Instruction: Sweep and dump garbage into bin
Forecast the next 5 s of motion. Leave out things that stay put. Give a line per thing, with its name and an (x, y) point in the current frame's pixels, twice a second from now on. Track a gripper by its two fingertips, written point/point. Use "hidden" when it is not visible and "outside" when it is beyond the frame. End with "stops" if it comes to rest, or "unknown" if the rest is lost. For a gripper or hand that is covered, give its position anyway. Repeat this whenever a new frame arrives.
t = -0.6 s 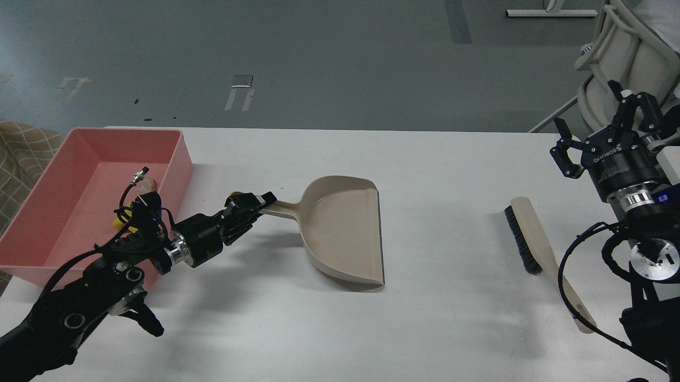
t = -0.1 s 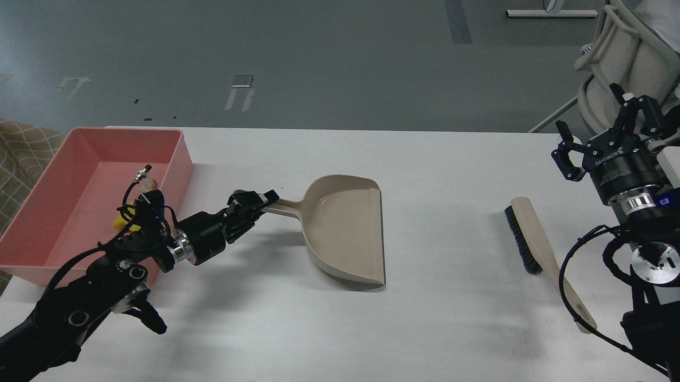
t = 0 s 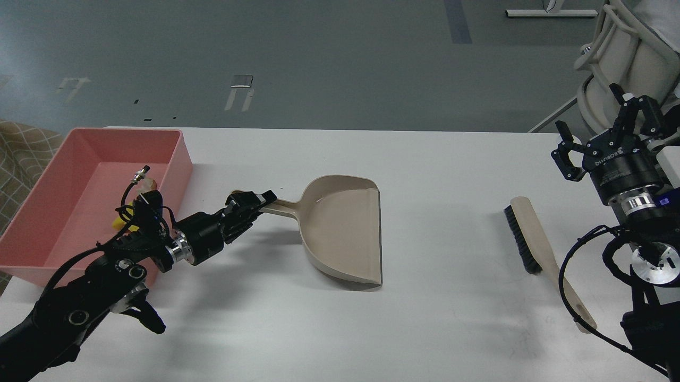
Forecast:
robot's left gripper: (273, 197)/(270, 203) (266, 194)/(262, 205) (262, 195)/(252, 218) (246, 190)/(236, 215) (230, 203)/(223, 230) (220, 184)/(219, 216) (143, 95)/(162, 136) (140, 38)/(170, 80) outside/(220, 36) outside/(229, 28) outside/(242, 40)
robot's right gripper: (618, 84)/(565, 118) (617, 87)/(564, 121) (617, 87)/(564, 121) (619, 94)/(566, 127) (622, 94)/(568, 127) (624, 99)/(570, 131) (633, 82)/(575, 114) (641, 13)/(577, 52) outside/(562, 16) outside/(554, 8) outside/(555, 9)

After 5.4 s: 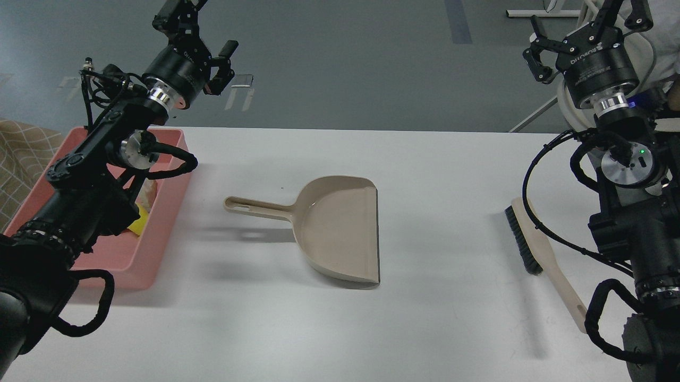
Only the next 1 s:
robot's left gripper: outside/(233, 40) outside/(233, 24) outside/(225, 25)

